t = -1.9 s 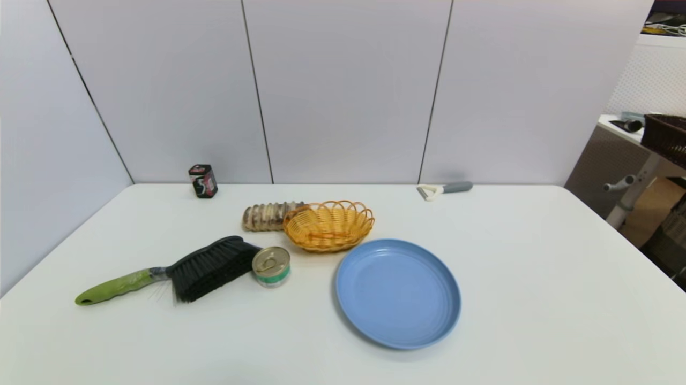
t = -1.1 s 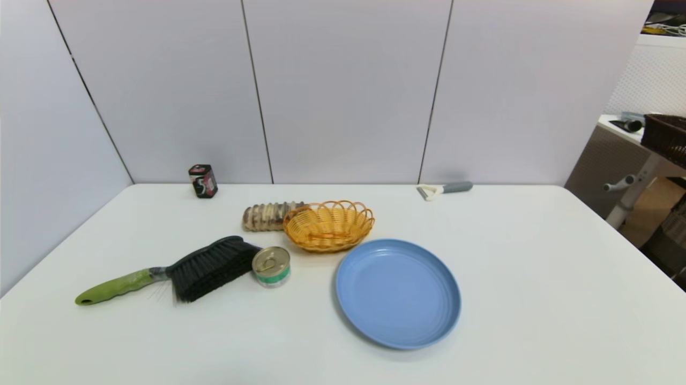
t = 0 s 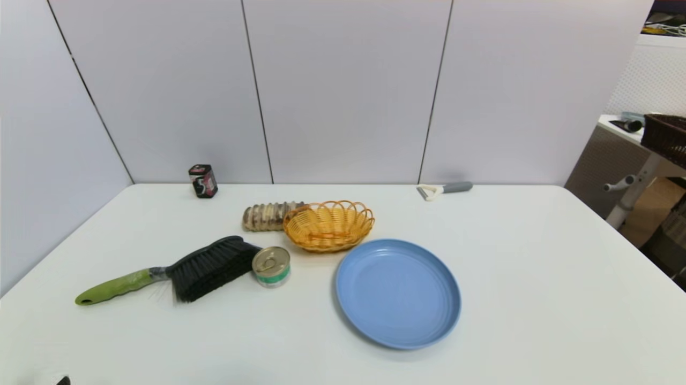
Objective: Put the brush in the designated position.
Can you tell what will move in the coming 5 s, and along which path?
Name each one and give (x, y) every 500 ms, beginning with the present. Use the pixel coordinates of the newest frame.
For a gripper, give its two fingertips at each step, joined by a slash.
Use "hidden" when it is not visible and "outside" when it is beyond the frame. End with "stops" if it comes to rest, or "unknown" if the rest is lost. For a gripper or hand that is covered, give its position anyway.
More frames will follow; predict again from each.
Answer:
black brush with green handle: (180, 272) (180, 272) (180, 272) (180, 272) (180, 272) (180, 272) (180, 271) (182, 253) (185, 201) (188, 149) (272, 124)
robot's left gripper: outside/(70, 380) (54, 278)/(120, 309) (113, 232)/(134, 284) (143, 244)/(144, 294) (161, 242)/(163, 284) (171, 253)/(171, 293) (171, 263)/(171, 286) (170, 281)/(170, 288) (161, 250)/(161, 257) (173, 163)/(176, 168) (259, 138)/(264, 140)

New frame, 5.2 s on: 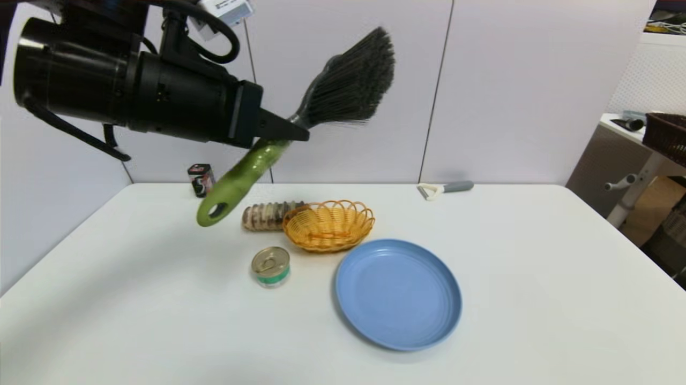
black brush with green handle: (308, 115) (419, 133) (473, 209) (512, 277) (512, 290) (517, 291) (536, 302) (539, 319) (533, 317) (525, 310) (518, 303)
robot's left gripper: (295, 134)/(304, 136) (408, 146)/(422, 143) (491, 223)/(506, 221) (504, 282)/(518, 282) (501, 300)/(514, 301) (505, 297)/(519, 298) (525, 312)/(540, 314) (519, 328)/(533, 331) (505, 321)/(534, 328) (485, 291)/(545, 305) (404, 189)/(480, 219)

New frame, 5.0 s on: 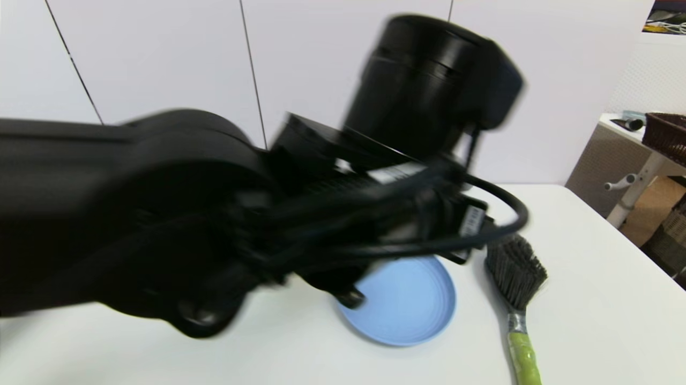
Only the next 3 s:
robot's left gripper: (404, 189)/(480, 219) (181, 185)/(235, 220) (10, 297)/(87, 330) outside/(68, 382) outside outside outside

